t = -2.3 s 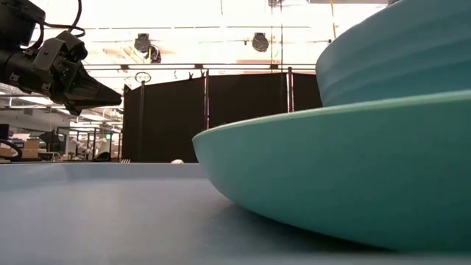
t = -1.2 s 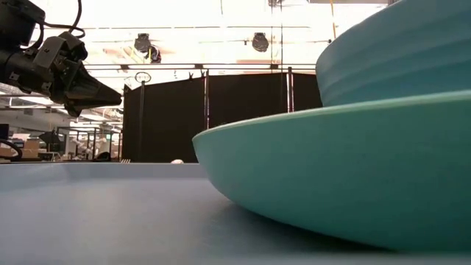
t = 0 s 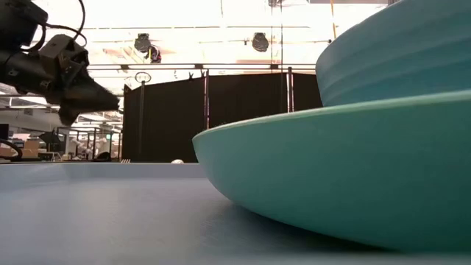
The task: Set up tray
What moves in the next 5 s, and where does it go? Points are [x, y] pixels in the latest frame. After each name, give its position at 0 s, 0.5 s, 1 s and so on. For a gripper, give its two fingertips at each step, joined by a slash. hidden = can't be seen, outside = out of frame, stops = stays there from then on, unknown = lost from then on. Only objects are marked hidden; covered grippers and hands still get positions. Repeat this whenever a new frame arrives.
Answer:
robot's left gripper: [119, 108]/[119, 102] [71, 129]/[70, 122] outside outside outside [4, 196]/[4, 196] outside outside outside outside outside

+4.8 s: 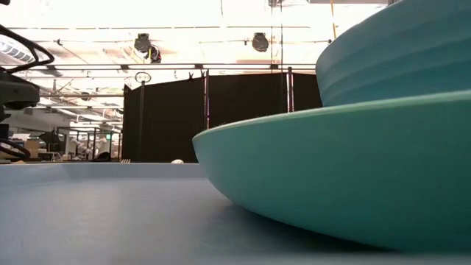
yellow cloth napkin: hidden hidden hidden hidden hidden hidden [29, 165] [37, 140] [71, 86] [105, 70] [113, 97]
robot's left gripper: outside outside outside outside outside [6, 175]/[25, 166] outside [19, 129]/[19, 129] [99, 14]/[99, 13] outside outside

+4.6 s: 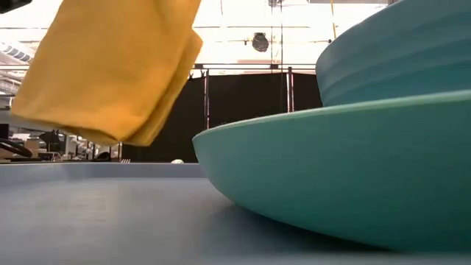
yellow cloth napkin: [109, 68] [115, 104] [120, 140] [93, 168] [65, 191] [63, 194] stops
robot's left gripper: outside outside outside [39, 106]/[40, 105] [37, 153]/[39, 152] [28, 165]/[32, 164] [21, 181]/[42, 175] [32, 167]/[61, 161] [50, 90]/[77, 93] [85, 97]/[109, 97] [96, 141]/[118, 139]

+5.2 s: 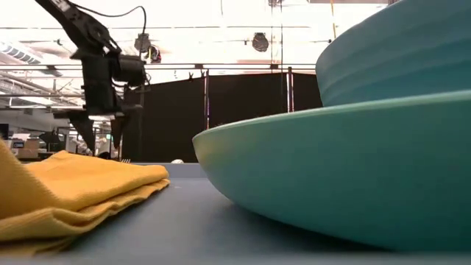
fork with orange handle: [102, 168] [102, 168] [101, 168] [97, 142] [89, 79] [54, 53] [22, 99] [24, 140] [34, 163] [40, 175] [40, 175]
robot's left gripper: [95, 151]/[117, 149] [96, 170]/[118, 170] [101, 172]/[110, 172] [105, 167]/[106, 167] [112, 117]/[113, 117] [82, 83]/[84, 81] [39, 102]/[42, 101] [8, 140]/[11, 139] outside outside/[23, 172] [94, 77]/[112, 64]

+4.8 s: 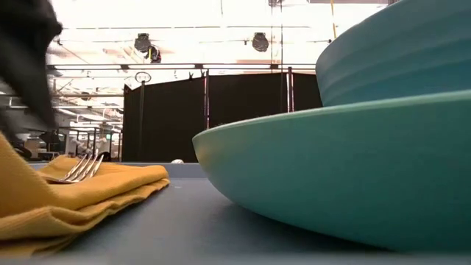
spoon with orange handle: [153, 167] [153, 167] [153, 167] [153, 167] [153, 167] [153, 167] [153, 167] [149, 157] [123, 98] [78, 99] [58, 148]
robot's left gripper: [24, 147]/[56, 132] [117, 72]/[131, 69] [155, 114]/[165, 111] [159, 151]/[169, 149] [169, 168]/[179, 166] [162, 167]/[172, 167] [160, 173]/[167, 173] [164, 160]/[165, 160] [153, 99]/[154, 98] [126, 145]/[128, 143] [64, 162]/[66, 161]

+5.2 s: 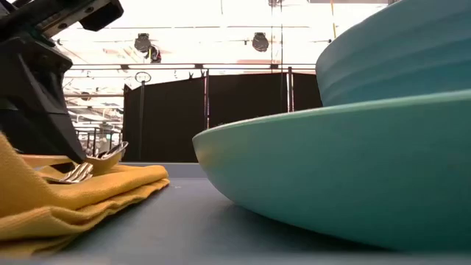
spoon with orange handle: [55, 162] [55, 175] [60, 178] [92, 183] [92, 183] [92, 183] [92, 183] [92, 183] [102, 184] [99, 181] [92, 176]
robot's left gripper: [74, 163]/[76, 161] [69, 186]/[71, 184] [48, 200]/[73, 183] [113, 125]/[136, 102] [126, 129]/[149, 109] [109, 147]/[110, 146] [91, 161]/[114, 144] [99, 165]/[122, 150] [99, 199]/[124, 183] [110, 193]/[114, 190] [113, 178]/[113, 178]

